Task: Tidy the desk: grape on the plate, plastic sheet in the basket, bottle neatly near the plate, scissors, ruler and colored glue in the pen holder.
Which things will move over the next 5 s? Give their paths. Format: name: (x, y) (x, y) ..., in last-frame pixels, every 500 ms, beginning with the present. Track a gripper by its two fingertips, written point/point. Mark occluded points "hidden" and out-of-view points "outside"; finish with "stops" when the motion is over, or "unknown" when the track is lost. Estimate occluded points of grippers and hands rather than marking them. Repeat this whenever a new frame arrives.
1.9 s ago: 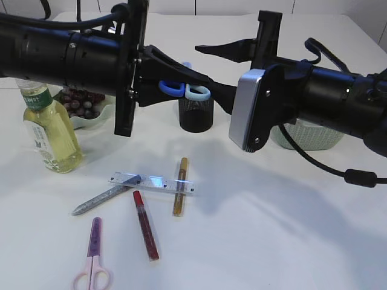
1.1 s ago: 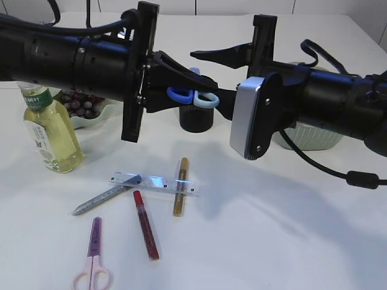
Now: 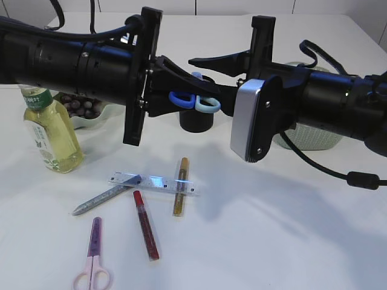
robot's left gripper: (214, 100)/(215, 96) (214, 100)/(215, 96) (215, 99)/(216, 95) (215, 98)/(216, 95) (215, 98)/(216, 94) (215, 98)/(216, 94) (213, 105)/(216, 93) (211, 111)/(217, 90) (211, 111)/(217, 90) (210, 106)/(216, 84) (188, 104)/(194, 84)
robot's right gripper: (194, 80)/(196, 59) (194, 79)/(195, 61) (193, 78)/(193, 69) (193, 77)/(193, 69) (193, 76)/(193, 70) (193, 76)/(193, 70) (192, 78)/(192, 71) (193, 79)/(193, 73) (195, 81)/(195, 75) (196, 79)/(197, 73) (197, 79)/(197, 73)

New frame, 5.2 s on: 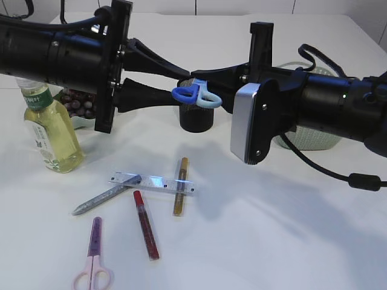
blue scissors: (198, 90) (199, 89) (206, 75) (226, 42) (243, 18) (249, 6) (244, 2) (233, 8) (220, 12) (208, 21) (202, 43)
robot's left gripper: (181, 98)/(186, 78) (147, 69)/(150, 48) (103, 61)/(113, 49) (82, 69)/(93, 61) (74, 74)/(87, 67) (63, 80)/(76, 75) (98, 89)/(112, 89) (100, 87)/(113, 89) (95, 87)/(108, 89) (98, 79)/(112, 81) (102, 71)/(115, 73)
robot's right gripper: (197, 80)/(198, 74) (199, 83)/(199, 77) (203, 75)/(204, 69) (214, 49)/(217, 44) (236, 40)/(239, 37) (249, 4)/(253, 3) (245, 4)/(250, 3) (227, 22)/(232, 22) (219, 25)/(223, 25) (203, 40)/(207, 40) (196, 65)/(199, 65)

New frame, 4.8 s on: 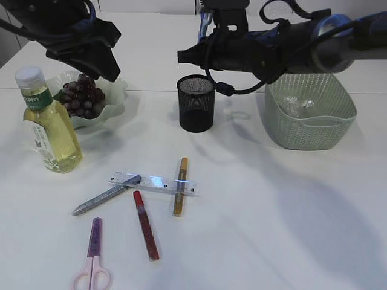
blue scissors: (203, 33) (200, 54) (199, 64) (199, 67) (199, 68) (199, 68) (200, 77) (201, 97) stops
robot's left gripper: (101, 75)/(114, 76) (102, 71)/(115, 72) (102, 69)/(116, 70) (103, 67)/(116, 69) (103, 67)/(116, 69) (104, 66)/(117, 68) (104, 64)/(117, 66) (104, 64)/(117, 66) (105, 62)/(118, 64) (106, 60)/(119, 62) (97, 57)/(111, 58)
robot's right gripper: (198, 53)/(202, 53) (196, 71)/(199, 71) (195, 83)/(198, 82) (195, 85)/(199, 85) (195, 83)/(198, 83) (196, 84)/(200, 84) (196, 85)/(200, 84) (187, 86)/(196, 85) (189, 73)/(199, 71) (190, 62)/(201, 62) (198, 38)/(210, 39)

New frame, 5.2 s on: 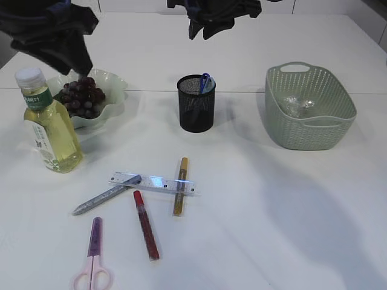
robot's left gripper: (69, 70)/(85, 71) (57, 79)/(74, 78) (29, 131)/(49, 128) (37, 206)/(59, 201) (58, 207)/(78, 203) (71, 222)/(89, 219) (77, 229)/(94, 226) (79, 239)/(96, 237) (87, 233)/(103, 229) (82, 238)/(99, 234) (79, 261)/(97, 257)
robot's right gripper: (195, 35)/(208, 36) (180, 42)/(193, 44) (186, 35)/(202, 38) (215, 76)/(232, 76) (255, 124)/(273, 122) (277, 153)/(296, 151) (291, 177)/(309, 173) stops

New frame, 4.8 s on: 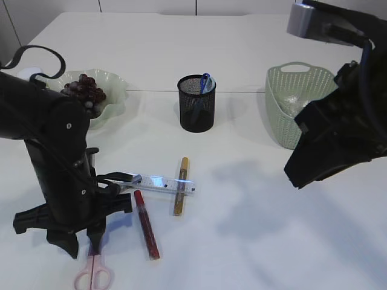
robot's left gripper: (77, 249)/(95, 246) (85, 262)/(103, 259) (86, 261)/(104, 257) (86, 257)/(103, 254) (83, 256)/(107, 251) (80, 255)/(105, 251) (80, 257)/(103, 254) (81, 260)/(103, 256) (84, 258)/(106, 254) stops

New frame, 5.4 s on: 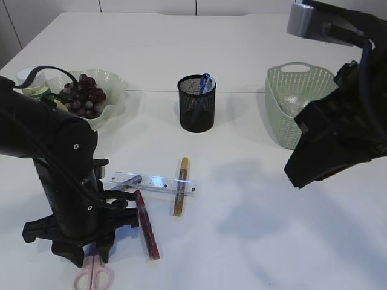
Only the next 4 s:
pink scissors with purple sheath: (93, 259) (96, 258) (96, 258) (95, 258) (96, 261) (96, 264) stops
robot's left gripper: (81, 262)/(103, 258) (87, 259)/(103, 257) (88, 259)/(103, 256) (88, 258)/(103, 257) (90, 264)/(104, 265) (90, 267)/(104, 267) (88, 265)/(102, 266) (92, 262)/(106, 262) (91, 262)/(107, 262)

